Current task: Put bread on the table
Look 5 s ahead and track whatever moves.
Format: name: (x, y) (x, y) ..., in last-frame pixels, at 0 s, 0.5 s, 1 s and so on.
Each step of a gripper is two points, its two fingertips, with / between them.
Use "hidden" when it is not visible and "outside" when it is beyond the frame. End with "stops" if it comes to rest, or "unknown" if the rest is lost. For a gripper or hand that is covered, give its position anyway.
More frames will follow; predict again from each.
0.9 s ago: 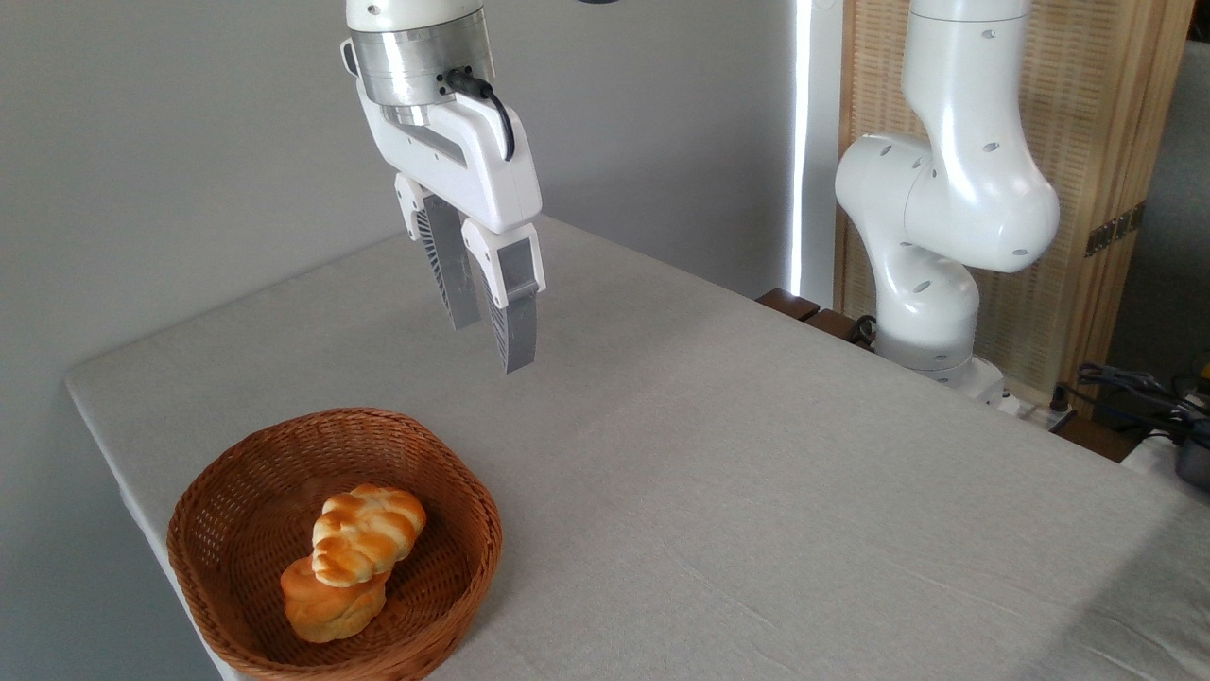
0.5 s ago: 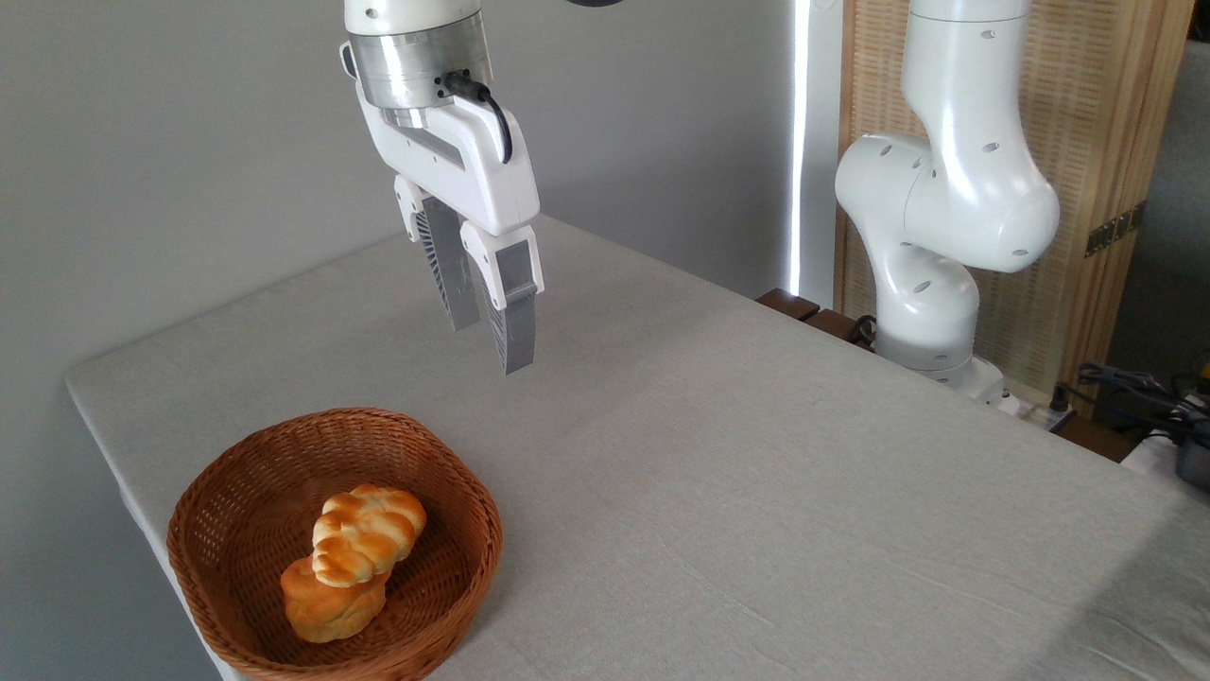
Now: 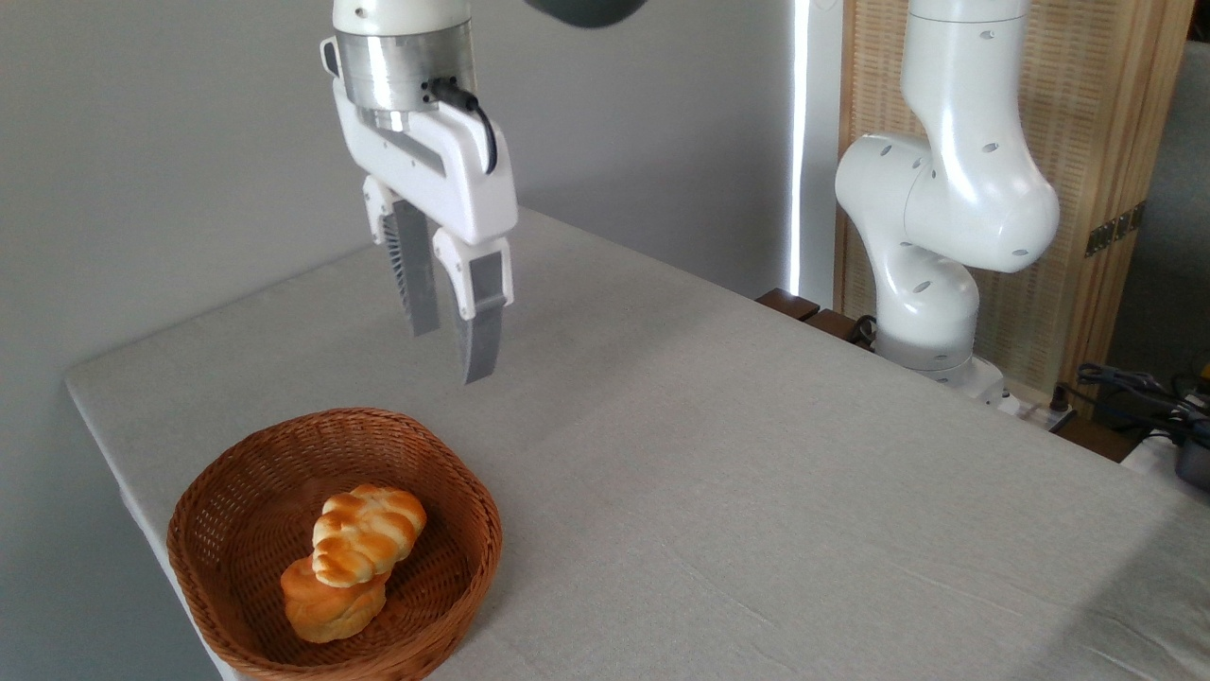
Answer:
braided bread loaf: (367, 532) (367, 532) (367, 532) (367, 532) (367, 532) (367, 532) (363, 532) (334, 489) (328, 419) (415, 402) (485, 390)
robot gripper: (423, 335)/(475, 382) (316, 390)/(395, 441) (286, 444)/(382, 493) (329, 484)/(419, 532) (321, 503)/(406, 554) (317, 511)/(403, 562) (323, 515)/(392, 553) (304, 473)/(358, 501) (302, 401)/(351, 429) (390, 386)/(429, 412) (456, 368)/(488, 394)

